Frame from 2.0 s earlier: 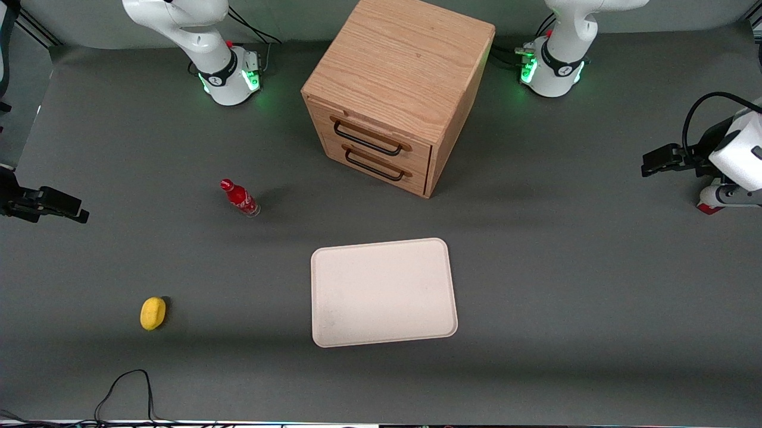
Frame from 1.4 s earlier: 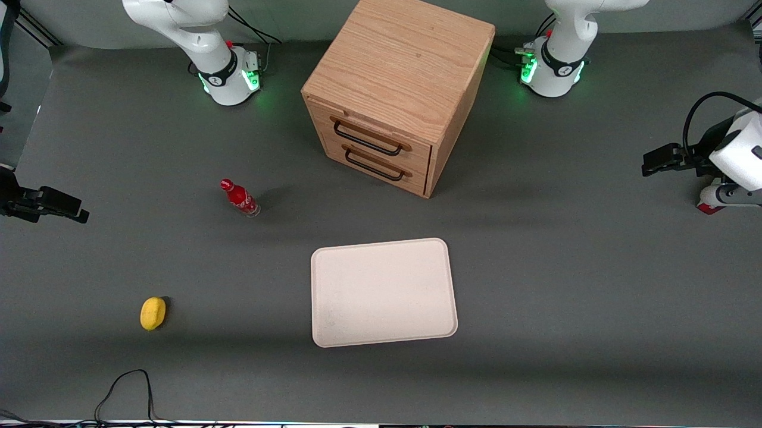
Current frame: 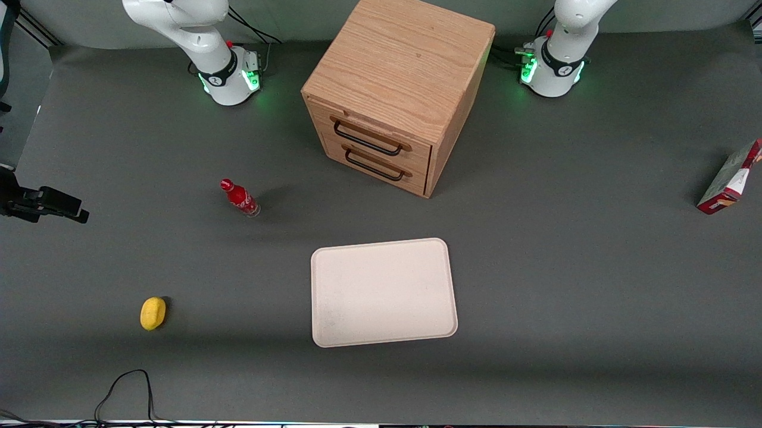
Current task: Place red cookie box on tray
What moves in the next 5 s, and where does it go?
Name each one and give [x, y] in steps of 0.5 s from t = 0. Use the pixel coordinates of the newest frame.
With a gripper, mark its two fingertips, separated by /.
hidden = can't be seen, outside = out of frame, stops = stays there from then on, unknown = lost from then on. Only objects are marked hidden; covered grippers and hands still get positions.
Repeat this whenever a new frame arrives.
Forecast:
red cookie box: [732, 177] [732, 177] [732, 177] [732, 177] [732, 177] [732, 177] [739, 178] [748, 179] [756, 181] hidden hidden
gripper: outside outside outside outside [749, 147]/outside [736, 158]/outside [728, 161]/[754, 180] [737, 170]/[740, 173] outside outside outside

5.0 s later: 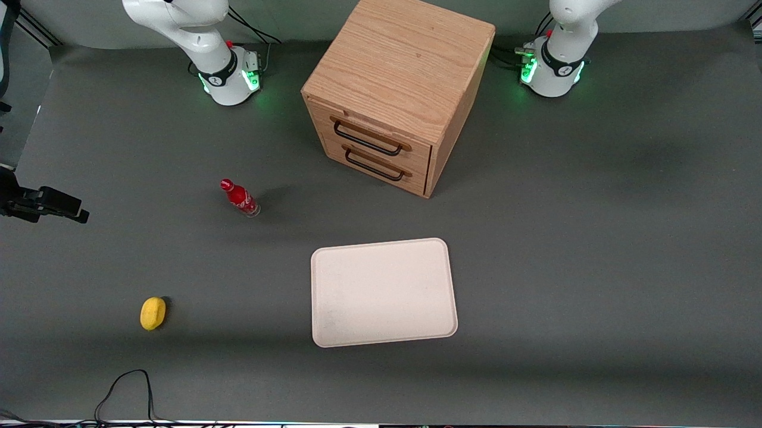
red cookie box: hidden [741, 190] [564, 207] [481, 209] [449, 243] [436, 264] [437, 274] stops
gripper: outside [755, 186]/[756, 186] [562, 206]/[564, 206] [471, 203]/[473, 203] [446, 242]/[447, 242] [431, 265]/[432, 265] [435, 272]/[436, 272] [439, 278]/[441, 278] [427, 273]/[456, 269] [438, 208]/[482, 202] [496, 156]/[547, 150]

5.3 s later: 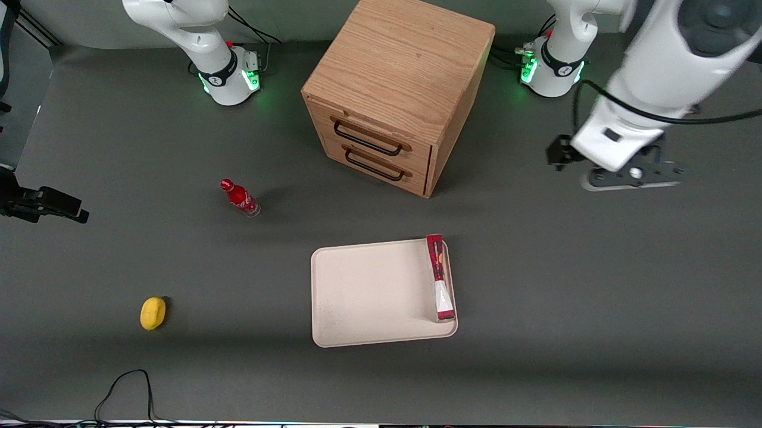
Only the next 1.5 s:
gripper: [559, 166]/[610, 162] [626, 179]/[676, 178] [643, 184]/[693, 182] [631, 179]/[680, 180]

